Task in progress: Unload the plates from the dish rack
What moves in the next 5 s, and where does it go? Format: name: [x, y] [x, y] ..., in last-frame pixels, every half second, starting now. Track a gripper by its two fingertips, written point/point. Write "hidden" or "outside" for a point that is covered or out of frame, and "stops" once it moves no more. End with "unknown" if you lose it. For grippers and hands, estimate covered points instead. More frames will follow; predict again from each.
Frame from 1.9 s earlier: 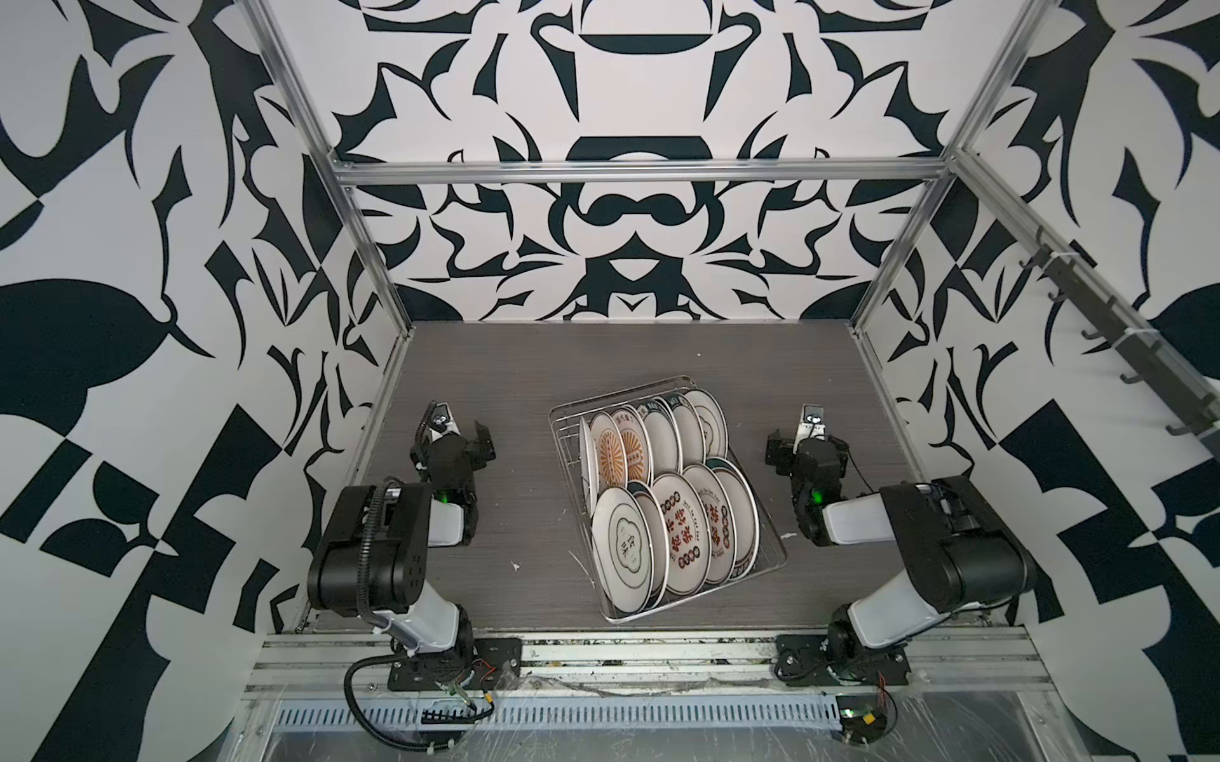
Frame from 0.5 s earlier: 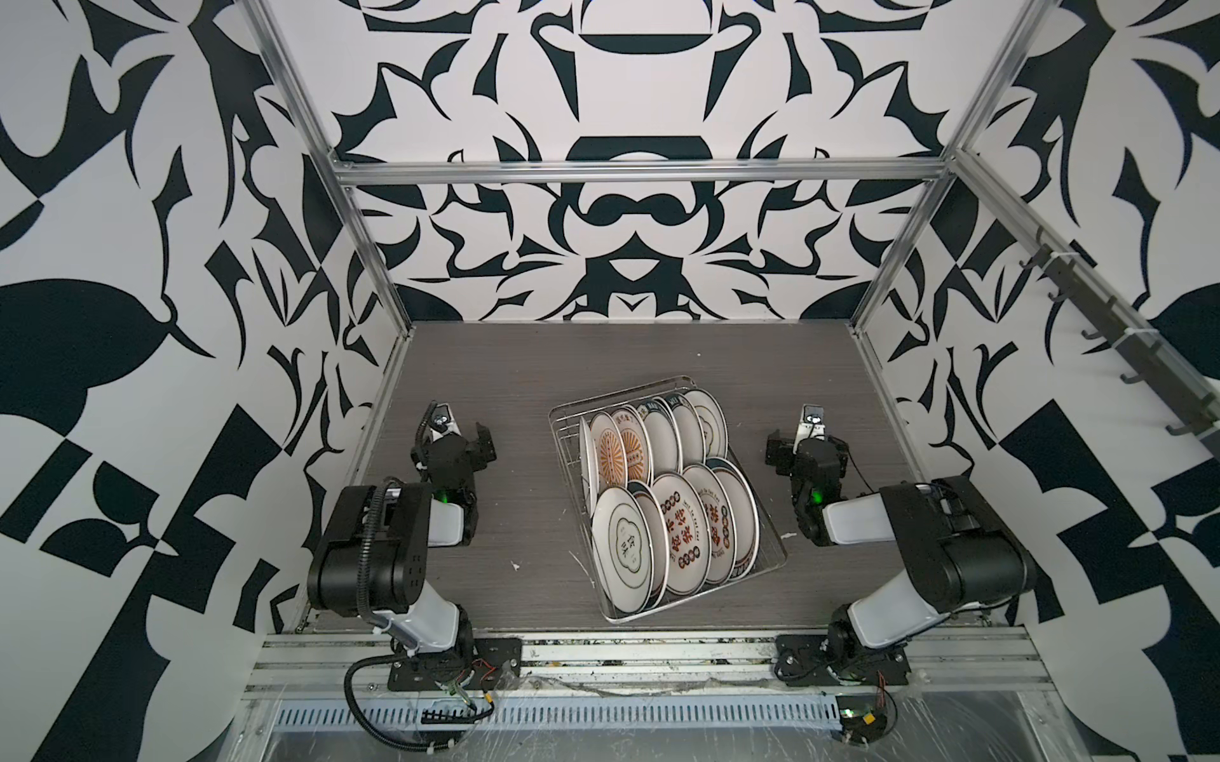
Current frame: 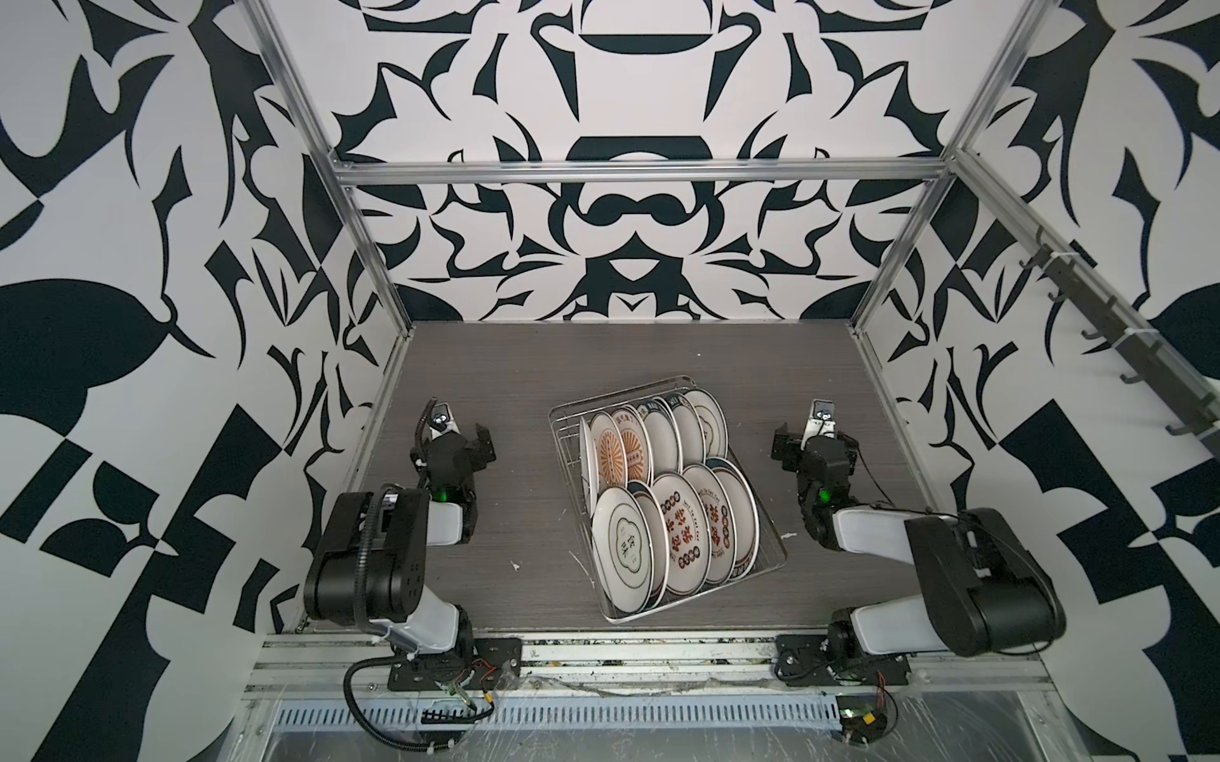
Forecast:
wire dish rack: [663, 497] [663, 497] [663, 497] [663, 497] [663, 497] [663, 497] [658, 490] [629, 466] [592, 449] [583, 449] [580, 451]
white plate with black emblem: [621, 549] [621, 549] [621, 549] [621, 549] [621, 549] [621, 549] [616, 539] [586, 512] [555, 492] [550, 496] [549, 501]
plate with green and red rim: [640, 543] [640, 543] [640, 543] [640, 543] [640, 543] [640, 543] [635, 533] [603, 508] [570, 487] stops
white plate with red characters: [679, 533] [679, 533] [679, 533] [679, 533] [679, 533] [679, 533] [673, 526] [642, 499] [603, 476] stops
robot's left gripper: [428, 439]/[475, 426] [416, 417]/[464, 398] [448, 429]/[491, 404] [504, 439]/[544, 417] [522, 428]/[560, 417] [538, 414]/[565, 411] [546, 418]/[562, 418] [536, 403]/[546, 402] [488, 407]/[496, 403] [474, 418]/[482, 413] [468, 434]/[475, 428]
robot's right gripper: [787, 427]/[838, 434] [803, 412]/[856, 428] [776, 435]/[823, 457] [769, 470]/[813, 495] [776, 491]/[823, 515] [778, 501]/[825, 524] [775, 506]/[819, 527] [767, 502]/[808, 521] [734, 477]/[766, 492] [694, 479]/[727, 489] [686, 477]/[713, 484]

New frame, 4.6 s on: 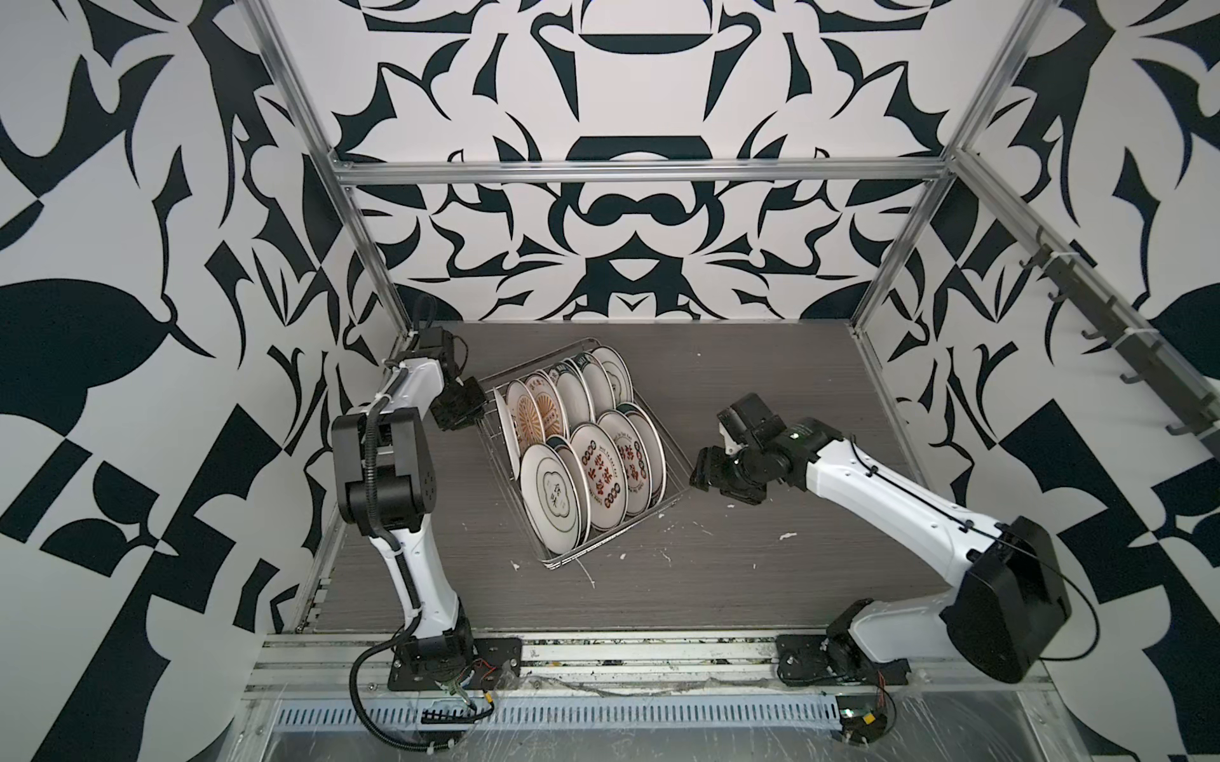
wire dish rack: [581, 450] [579, 451] [578, 453] [573, 439] [575, 413] [587, 396] [596, 386] stops
white plate with black emblem: [549, 497] [549, 502] [549, 507] [562, 488] [584, 459] [609, 439] [623, 427] stops
plate with green and red rim: [564, 491] [564, 495] [564, 499] [574, 478] [593, 450] [616, 430] [629, 417] stops
white plate with red characters: [597, 476] [596, 478] [595, 480] [601, 456] [615, 427] [630, 407] [640, 395] stops
robot's left gripper: [472, 421]/[480, 416] [468, 436]/[475, 430] [468, 440]/[476, 434] [470, 444]/[478, 438] [470, 443]/[487, 426] [470, 441]/[493, 422] [456, 444]/[485, 423] [451, 390]/[483, 374] [472, 368]/[497, 359] [494, 363]/[513, 358] [501, 361]/[510, 359]
robot's right gripper: [692, 482]/[723, 491] [685, 474]/[708, 481] [684, 469]/[691, 469] [683, 434]/[688, 433] [683, 389]/[686, 387] [691, 370]/[693, 368] [703, 355]/[705, 354] [701, 350]/[709, 345] [706, 347]/[724, 339] [702, 339]/[736, 332] [710, 359]/[746, 361]

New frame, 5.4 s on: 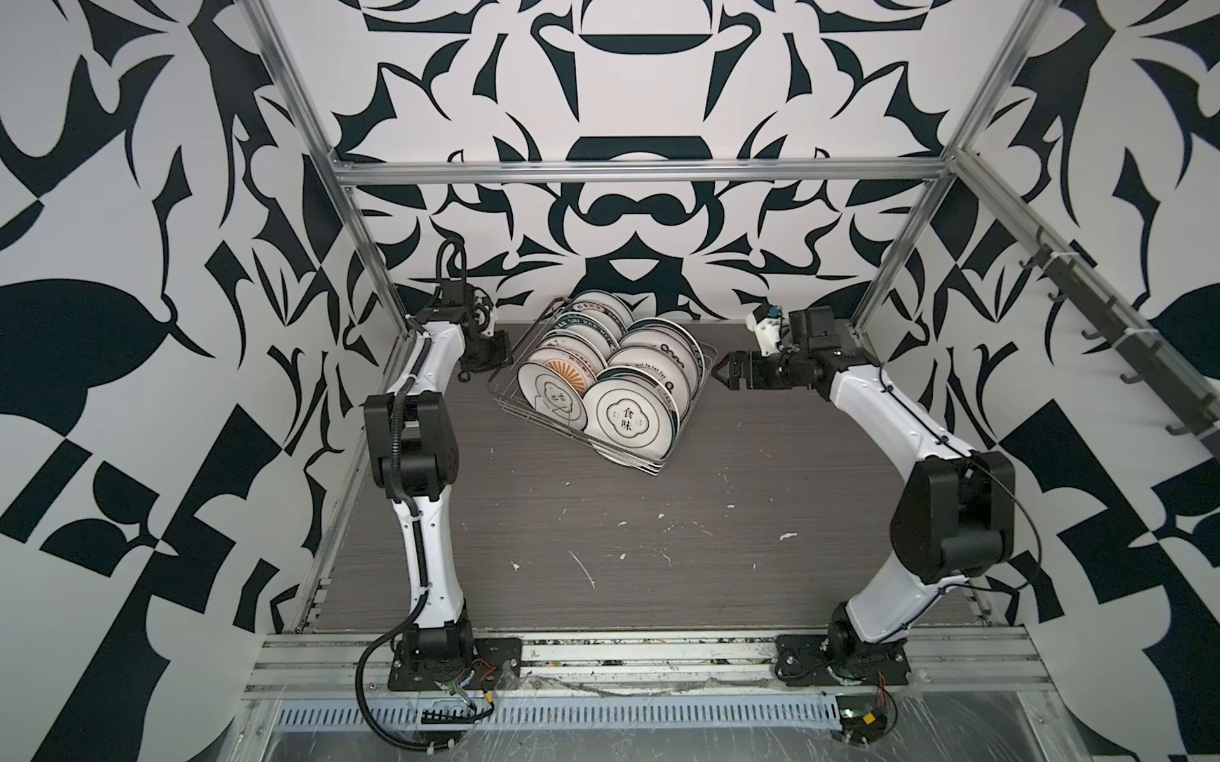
white plate with black emblem: [629, 419] [630, 411] [631, 404] [631, 404] [631, 404] [630, 404] [629, 400] [638, 383] [657, 370] [667, 402] [655, 442]
robot's left gripper: [502, 362]/[509, 361] [499, 368]/[505, 366] [487, 393]/[502, 386] [450, 390]/[479, 372] [460, 414]/[489, 389] [464, 420]/[496, 390] [472, 433]/[499, 399] [467, 437]/[496, 403] [477, 434]/[505, 401] [519, 438]/[549, 413] [550, 458]/[577, 434]
robot's right gripper: [712, 373]/[748, 373] [678, 385]/[712, 370] [650, 396]/[678, 373] [651, 398]/[672, 379] [646, 395]/[662, 381] [644, 392]/[651, 386] [648, 388]/[650, 386] [662, 369]/[664, 367] [689, 363]/[692, 360] [714, 392]/[717, 393] [686, 463]/[688, 465]

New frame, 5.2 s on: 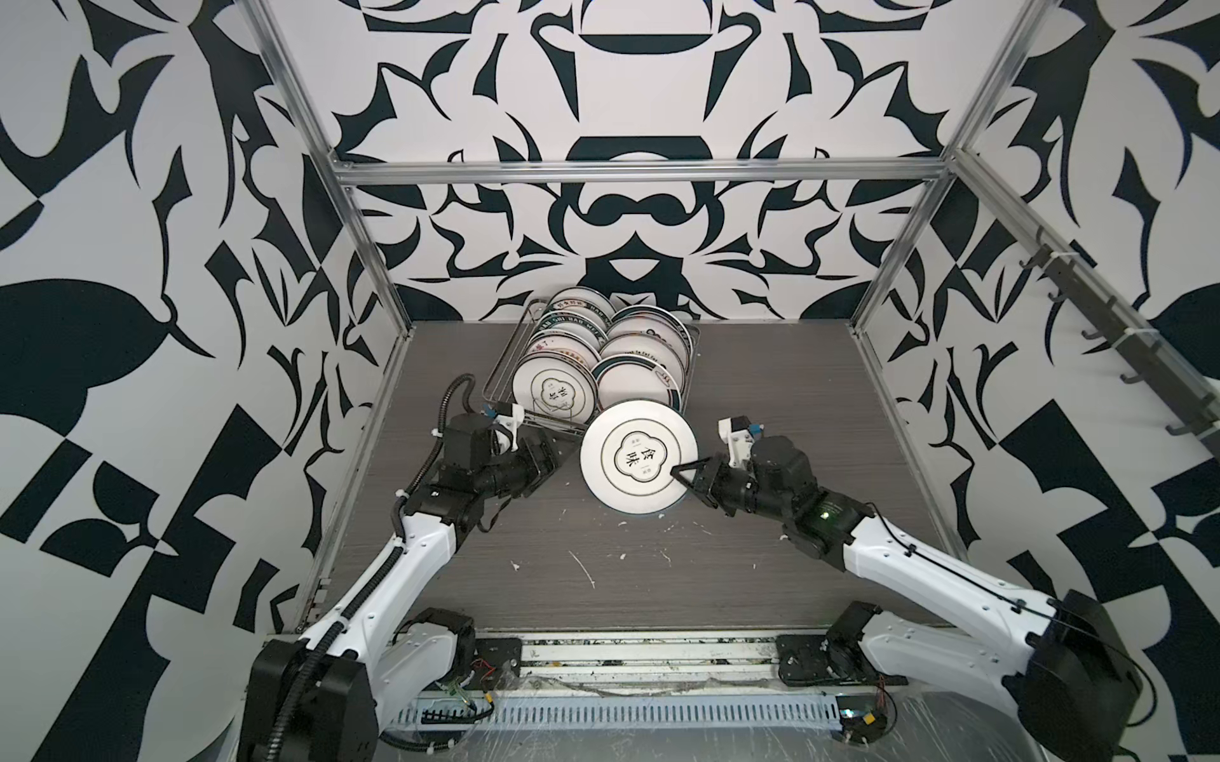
white plate with black emblem: [639, 455] [612, 463] [602, 466] [583, 488] [538, 491] [516, 489] [507, 487] [509, 484] [507, 492] stops
robot's left gripper: [558, 464]/[580, 442] [572, 472]/[581, 461] [573, 472]/[574, 470] [557, 501]/[559, 499] [508, 506]/[510, 502] [492, 506]/[494, 502] [484, 503]/[486, 499] [485, 500]/[487, 495] [478, 526]/[486, 511] [467, 539]/[484, 507] [459, 538]/[481, 492]
robot's right gripper: [674, 469]/[676, 471] [643, 479]/[645, 480] [633, 478]/[634, 480] [646, 458]/[671, 467] [665, 408]/[704, 401] [654, 376]/[691, 361] [645, 373]/[678, 355] [645, 382]/[674, 363] [644, 386]/[671, 366] stops

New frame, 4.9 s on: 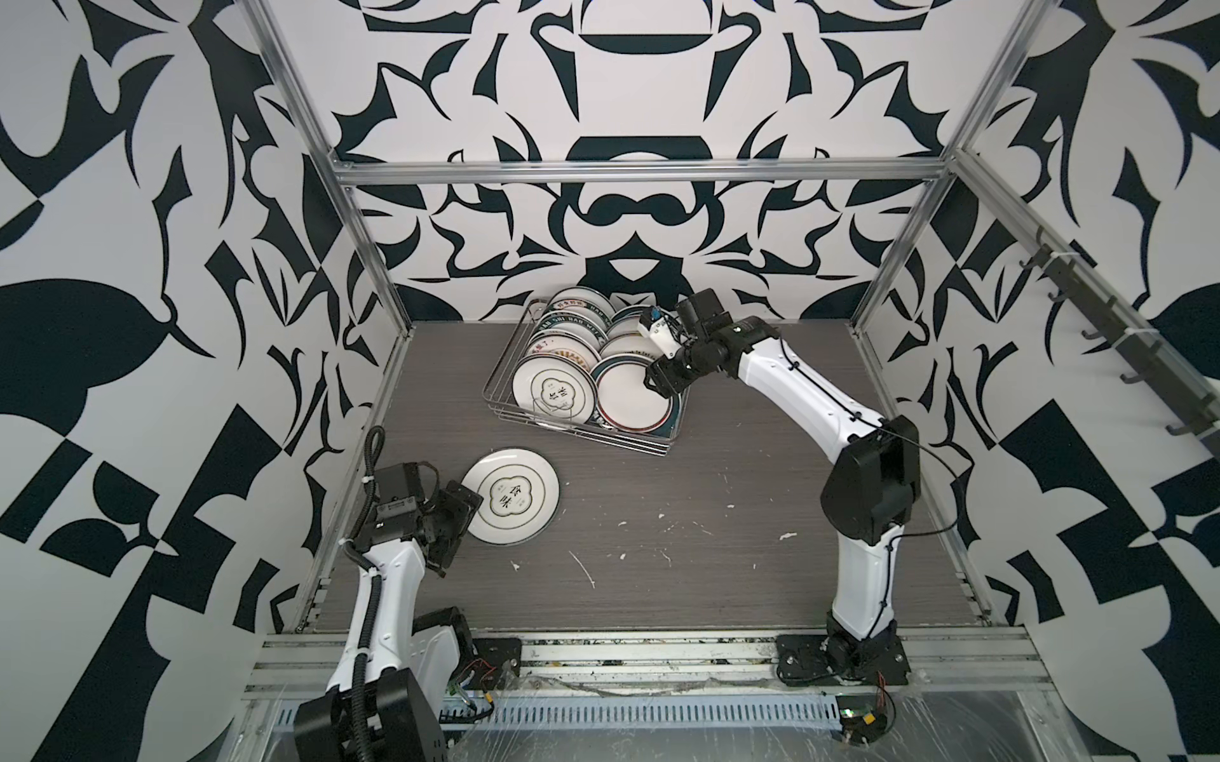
plate with green and red rim: [635, 394] [635, 394] [631, 394] [645, 374] [663, 358] [673, 367] [628, 404] [590, 420] [576, 423] [532, 429] [517, 465]
robot's left gripper: [459, 538]/[479, 498] [456, 505]/[477, 461] [457, 494]/[480, 452] [465, 483]/[489, 444] [483, 459]/[507, 425] [529, 441]/[555, 416] [549, 441]/[569, 420] [554, 443]/[565, 430] [553, 438]/[554, 436] [506, 453]/[507, 450] [488, 493]/[489, 489]
robot's right gripper: [647, 384]/[670, 366] [651, 387]/[659, 381] [654, 385]/[656, 383] [666, 375]/[668, 373] [697, 352]/[699, 350] [706, 388]/[709, 389] [654, 422]/[656, 424] [621, 435]/[623, 437] [611, 437]/[614, 442] [602, 408]/[621, 415] [668, 400]/[700, 391]

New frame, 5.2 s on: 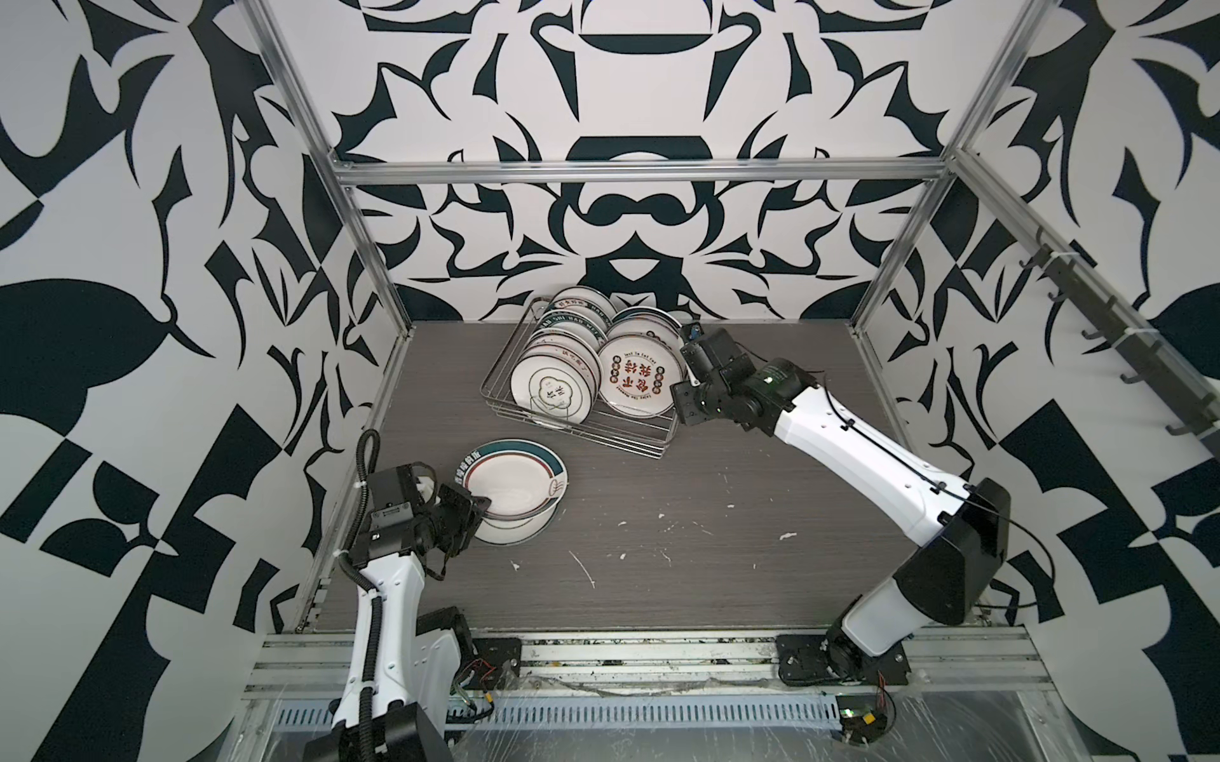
robot's left gripper: [488, 504]/[489, 501] [486, 517]/[487, 513] [482, 527]/[489, 510] [474, 545]/[489, 511] [470, 535]/[486, 499] [462, 519]/[480, 482] [445, 457]/[471, 416] stops
robot's right gripper: [676, 401]/[708, 391] [677, 404]/[709, 393] [675, 405]/[707, 394] [673, 409]/[704, 398] [671, 415]/[701, 402] [680, 402]/[710, 391] [659, 365]/[684, 354] [649, 361]/[670, 348] [650, 366]/[666, 354] [652, 369]/[655, 365] [656, 368]/[659, 365]

